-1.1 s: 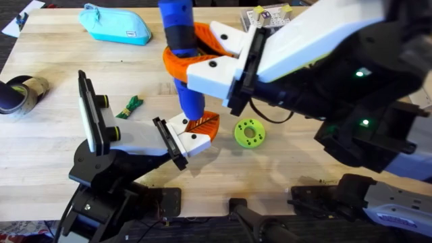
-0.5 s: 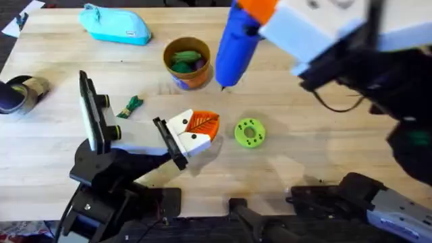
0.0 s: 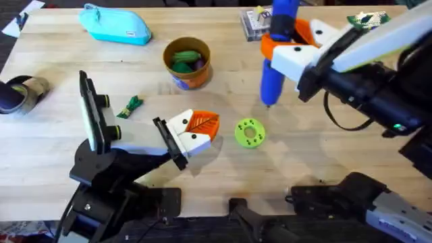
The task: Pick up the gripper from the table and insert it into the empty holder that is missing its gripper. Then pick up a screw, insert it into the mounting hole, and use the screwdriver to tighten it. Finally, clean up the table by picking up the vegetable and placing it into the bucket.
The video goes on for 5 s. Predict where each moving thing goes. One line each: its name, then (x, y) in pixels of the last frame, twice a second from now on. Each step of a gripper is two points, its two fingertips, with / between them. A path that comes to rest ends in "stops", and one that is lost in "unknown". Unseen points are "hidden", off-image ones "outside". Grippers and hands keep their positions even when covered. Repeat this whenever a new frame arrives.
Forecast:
blue electric screwdriver: (280, 43) (316, 88) (317, 108) (317, 111) (317, 111) (318, 111) (321, 107) (325, 88) (329, 69) (322, 49) (271, 30)
robot's right gripper: (271, 34)/(274, 32) (321, 78)/(324, 77) (314, 100)/(316, 100) (306, 101)/(326, 100) (300, 100)/(331, 101) (305, 97)/(333, 102) (312, 96)/(325, 99) (317, 96)/(317, 96) (334, 67)/(334, 67) (327, 24)/(327, 24) outside

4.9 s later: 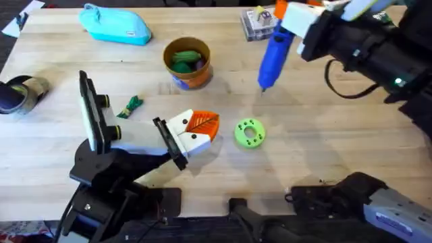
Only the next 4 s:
blue electric screwdriver: (283, 30) (219, 27) (188, 37) (163, 45) (164, 49) (164, 48) (167, 36) (237, 47) (272, 60)
robot's right gripper: (282, 2)/(282, 2) outside (150, 23)/(150, 23) (145, 30)/(145, 30) (147, 38)/(147, 38) (147, 39)/(147, 39) (146, 20)/(146, 20) (234, 24)/(234, 24) (255, 73)/(255, 73)

